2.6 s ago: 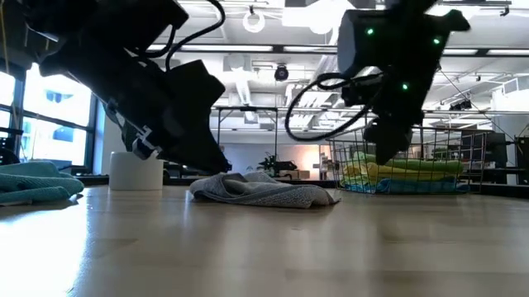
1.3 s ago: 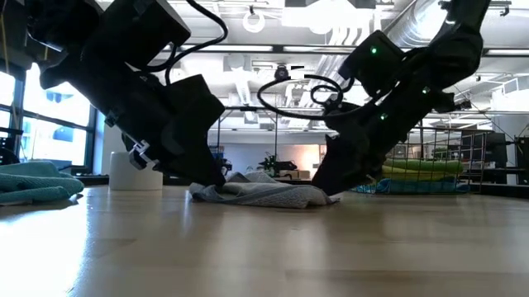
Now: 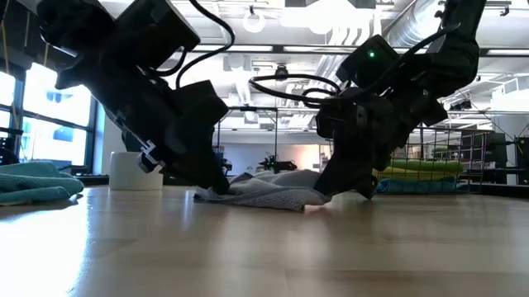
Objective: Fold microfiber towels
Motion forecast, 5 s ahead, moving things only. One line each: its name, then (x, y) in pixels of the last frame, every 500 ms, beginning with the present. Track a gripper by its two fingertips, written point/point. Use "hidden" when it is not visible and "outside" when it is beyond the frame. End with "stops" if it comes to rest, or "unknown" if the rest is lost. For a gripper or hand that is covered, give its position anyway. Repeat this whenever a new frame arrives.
gray microfiber towel: (263, 191) (266, 180) (275, 154) (280, 134) (283, 130) (288, 133) (279, 128) (267, 119) (254, 109) (250, 110) (249, 121)
robot's left gripper: (219, 189)/(226, 188) (226, 150)/(232, 148) (233, 118)/(238, 119) (249, 75)/(256, 75) (253, 91)/(260, 90) (224, 136)/(230, 136) (251, 104)/(258, 102) (246, 63)/(253, 61) (238, 96)/(245, 94) (206, 129)/(213, 129) (206, 117)/(206, 117)
robot's right gripper: (316, 195)/(316, 196) (301, 156)/(301, 156) (302, 103)/(302, 103) (295, 67)/(295, 67) (293, 62)/(293, 62) (297, 60)/(297, 60) (284, 50)/(284, 50) (272, 40)/(272, 40) (258, 9)/(258, 9) (266, 19)/(266, 19) (265, 37)/(265, 37)

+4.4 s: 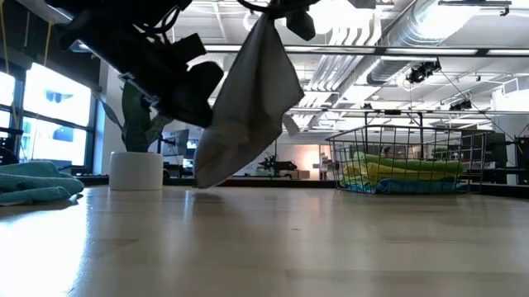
gray microfiber towel: (249, 108) (252, 119) (239, 123) (228, 105) (231, 113) (231, 127) (230, 145) (236, 160) (246, 173) (252, 181) (253, 182)
robot's left gripper: (212, 125)/(219, 125) (205, 125)/(206, 125) (196, 53)/(196, 53) (167, 2)/(167, 2) (165, 3)/(165, 3) (177, 35)/(177, 35) (166, 69)/(166, 69) (124, 103)/(124, 103) (152, 142)/(152, 142) (173, 157)/(173, 157) (182, 155)/(182, 155)
robot's right gripper: (265, 17)/(265, 17) (262, 32)/(262, 32) (276, 47)/(276, 47) (274, 15)/(274, 15) (287, 34)/(287, 34) (279, 38)/(279, 38) (306, 85)/(306, 85) (356, 135)/(356, 135) (332, 139)/(332, 139) (327, 147)/(327, 147) (323, 151)/(323, 151)

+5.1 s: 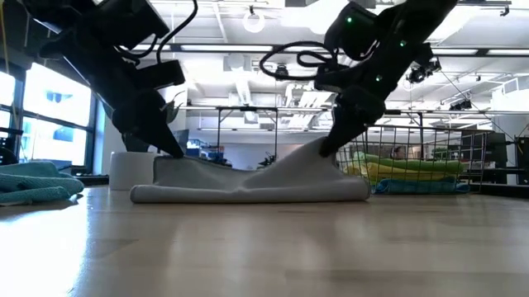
gray microfiber towel: (253, 182) (252, 185) (248, 188) (252, 192) (261, 192) (269, 193) (270, 195) (270, 196) (268, 197) (252, 198) (229, 200)
robot's left gripper: (182, 155)/(182, 155) (182, 156)/(182, 156) (183, 156)/(183, 156) (182, 155)/(184, 158) (179, 176)/(179, 177) (183, 200)/(184, 204) (160, 208)/(158, 207) (160, 208)/(158, 207) (178, 185)/(173, 184) (156, 207)/(154, 210) (110, 218)/(105, 219)
robot's right gripper: (322, 155)/(322, 155) (323, 165)/(323, 164) (334, 164)/(335, 162) (320, 154)/(322, 154) (334, 187)/(337, 188) (365, 188)/(365, 189) (320, 180)/(324, 178) (356, 198)/(358, 196) (374, 173)/(376, 171) (399, 175)/(403, 169) (349, 160)/(357, 163)

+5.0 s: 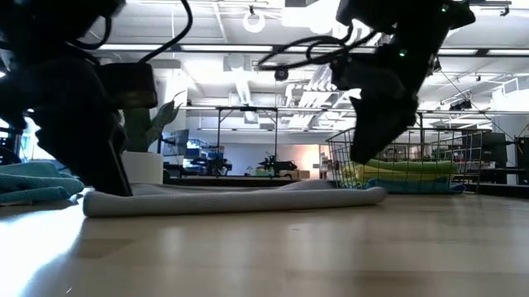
gray microfiber towel: (231, 200) (192, 202) (175, 204) (175, 204) (220, 201) (237, 198) (250, 196) (287, 195) (343, 187) (330, 184) (286, 182)
robot's left gripper: (113, 218)/(108, 218) (62, 225)/(49, 226) (49, 224)/(35, 226) (65, 220)/(56, 221) (113, 212)/(109, 213) (139, 206)/(136, 208) (151, 202)/(149, 202) (164, 183)/(162, 179) (168, 177)/(166, 173) (157, 185)/(151, 181) (160, 184)/(152, 184)
robot's right gripper: (353, 161)/(361, 163) (304, 163)/(316, 169) (353, 189)/(363, 192) (354, 190)/(365, 199) (342, 180)/(354, 196) (327, 179)/(337, 197) (333, 189)/(334, 191) (362, 194)/(362, 194) (397, 163)/(397, 163) (365, 158)/(365, 158) (318, 141)/(318, 141)

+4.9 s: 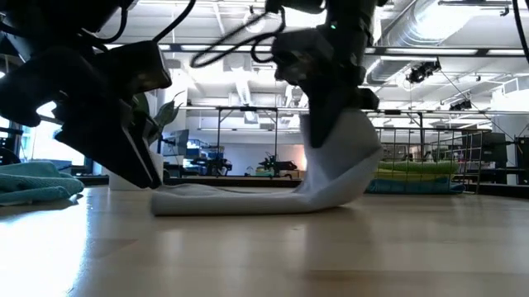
gray microfiber towel: (287, 183) (313, 175) (354, 171) (337, 175) (326, 180) (322, 186) (322, 188) (322, 187) (323, 188) (323, 193) (323, 192)
robot's left gripper: (156, 186)/(148, 185) (191, 160)/(187, 161) (191, 161)/(186, 161) (185, 166)/(180, 168) (184, 167)/(179, 169) (184, 168)/(178, 170) (184, 167)/(179, 169) (184, 167)/(179, 169) (186, 166)/(182, 168) (187, 165)/(183, 167) (232, 106)/(230, 105)
robot's right gripper: (318, 147)/(318, 147) (370, 124)/(370, 124) (345, 122)/(345, 122) (315, 154)/(315, 154) (293, 149)/(302, 151) (302, 127)/(319, 132) (327, 160)/(338, 154) (284, 138)/(299, 148) (295, 146)/(310, 146) (284, 165)/(301, 172) (319, 161)/(332, 159)

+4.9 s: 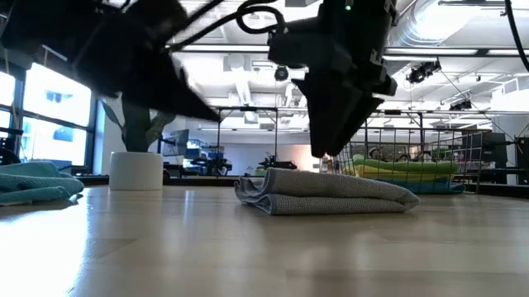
gray microfiber towel: (323, 192) (321, 192) (319, 193) (317, 193) (336, 204) (351, 209) (357, 205) (354, 207) (328, 204) (345, 197) (350, 196)
robot's left gripper: (219, 125)/(218, 124) (281, 147)/(284, 147) (293, 158)/(298, 159) (257, 205)/(263, 208) (246, 208)/(253, 207) (254, 187)/(256, 186) (275, 178)/(277, 183) (279, 188)/(278, 191) (249, 216)/(245, 219) (260, 177)/(266, 177) (301, 149)/(307, 150)
robot's right gripper: (317, 156)/(331, 155) (362, 156)/(370, 149) (402, 141)/(405, 130) (354, 153)/(367, 148) (349, 171)/(364, 167) (363, 174)/(369, 161) (398, 154)/(418, 153) (400, 183)/(425, 182) (344, 212)/(353, 204) (361, 179)/(360, 170) (386, 163)/(393, 166)

